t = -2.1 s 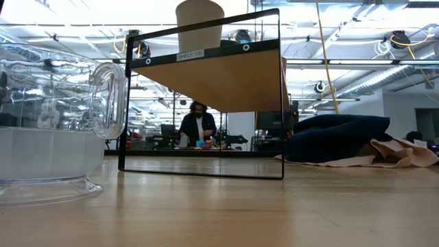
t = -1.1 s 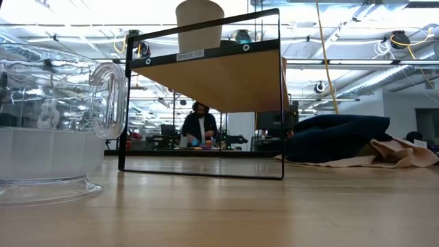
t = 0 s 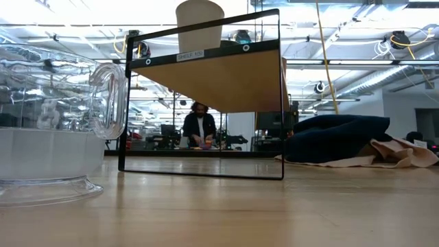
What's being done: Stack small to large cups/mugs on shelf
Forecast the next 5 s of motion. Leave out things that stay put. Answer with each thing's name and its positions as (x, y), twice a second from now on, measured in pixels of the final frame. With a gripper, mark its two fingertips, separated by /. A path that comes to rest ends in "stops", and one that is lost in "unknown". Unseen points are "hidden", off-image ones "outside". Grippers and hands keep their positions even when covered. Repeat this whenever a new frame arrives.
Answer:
white paper cup: hidden (322, 1) (310, 18) (292, 22) (282, 30) (275, 40) (274, 46) (271, 52) (269, 52) (266, 53) (265, 53)
right gripper: outside outside (314, 12)/(318, 22) (298, 16)/(302, 26) (286, 27)/(289, 36) (277, 40)/(281, 47) (275, 45)/(278, 52) (271, 50)/(274, 57) (268, 52)/(271, 58) (266, 53)/(268, 60) (264, 53)/(267, 60)

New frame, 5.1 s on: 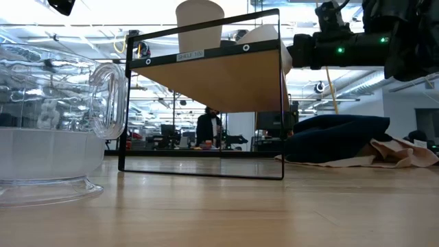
white paper cup: (265, 53) (265, 54) (265, 54) (265, 54) (268, 55) (271, 57) (271, 57) (272, 58) (273, 59) (269, 59) (268, 58)

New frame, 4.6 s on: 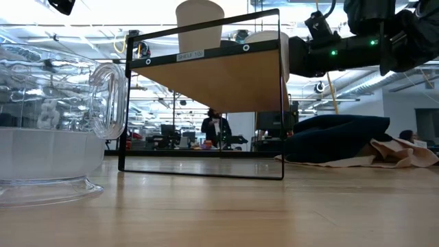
right gripper: (261, 58)/(264, 68) (268, 61)/(271, 68) (277, 62)/(281, 67) (301, 37)/(307, 39) outside outside outside outside (196, 5)/(214, 23) (148, 57)/(164, 74) (126, 63)/(147, 86)

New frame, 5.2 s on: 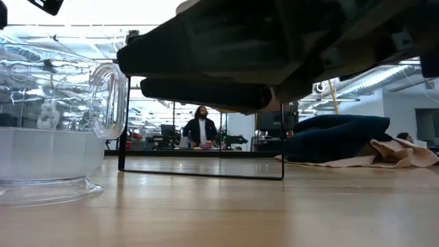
clear plastic mug: (49, 123) (49, 123) (49, 123) (49, 123) (51, 119) (56, 103) hidden hidden (262, 0) (260, 4) (257, 8)
right gripper: (118, 60)/(141, 87) (95, 76)/(123, 101) (62, 85)/(106, 107) (74, 89)/(102, 105) (84, 90)/(94, 97) (87, 72)/(96, 78) outside outside outside outside outside

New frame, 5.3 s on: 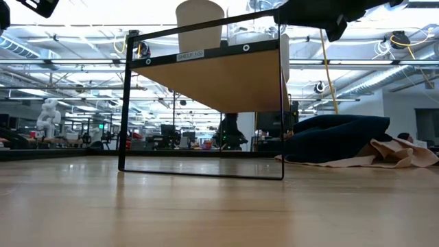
clear plastic mug: (256, 11) (252, 21) stops
left gripper: outside outside outside outside outside outside outside outside outside (70, 4)/(83, 10) (96, 17)/(103, 23)
right gripper: (274, 14)/(275, 19) (271, 9)/(273, 20) outside outside outside outside outside outside outside (368, 0)/(372, 1) (363, 0)/(367, 1)

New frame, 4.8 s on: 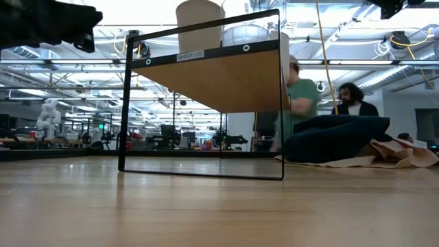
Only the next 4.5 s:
left gripper: (94, 10)/(102, 16) (99, 28)/(105, 34) (101, 45)/(106, 49) (102, 52)/(106, 56) (102, 54)/(106, 59) (104, 55)/(107, 60) (107, 57)/(109, 61) stops
right gripper: (364, 0)/(368, 1) (362, 0)/(366, 1) (360, 0)/(364, 1) outside outside outside outside (385, 13)/(365, 26) (360, 34)/(347, 47) (356, 40)/(344, 51)

